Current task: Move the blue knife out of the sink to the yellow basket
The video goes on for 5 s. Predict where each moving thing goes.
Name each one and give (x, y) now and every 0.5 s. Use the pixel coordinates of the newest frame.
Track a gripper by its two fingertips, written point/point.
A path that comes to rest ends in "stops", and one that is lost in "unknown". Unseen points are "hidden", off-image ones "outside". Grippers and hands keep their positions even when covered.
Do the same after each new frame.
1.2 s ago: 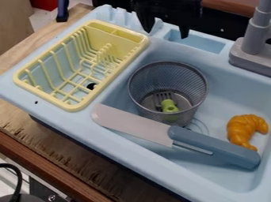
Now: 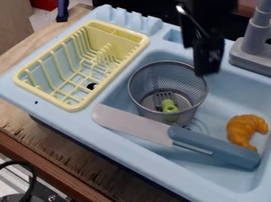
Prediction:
blue-handled toy knife: (176, 136) (176, 136) (176, 136) (176, 136) (174, 138) (171, 126) (156, 106) (126, 77) (112, 67) (113, 56) (105, 47)
black robot gripper: (190, 47)/(204, 75) (217, 87)/(226, 121) (229, 117)/(235, 156) (220, 132)/(223, 171) (215, 151)/(216, 171) (215, 135)/(215, 155) (202, 107)/(203, 127) (169, 65)/(175, 83) (143, 42)/(155, 53) (130, 25)/(148, 32) (116, 20)/(134, 25)

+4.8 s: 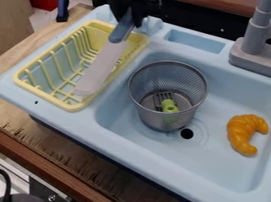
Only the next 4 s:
blue-handled toy knife: (108, 51) (100, 42) (92, 38) (88, 46) (84, 53) (82, 56) stops
black robot gripper: (120, 22)/(138, 27) (111, 16)/(129, 22) (107, 13)/(126, 20) (104, 16)/(127, 25) (102, 19)/(128, 30) (103, 27)/(131, 40) (105, 37)/(135, 53) (108, 48)/(139, 66) (110, 54)/(141, 73)

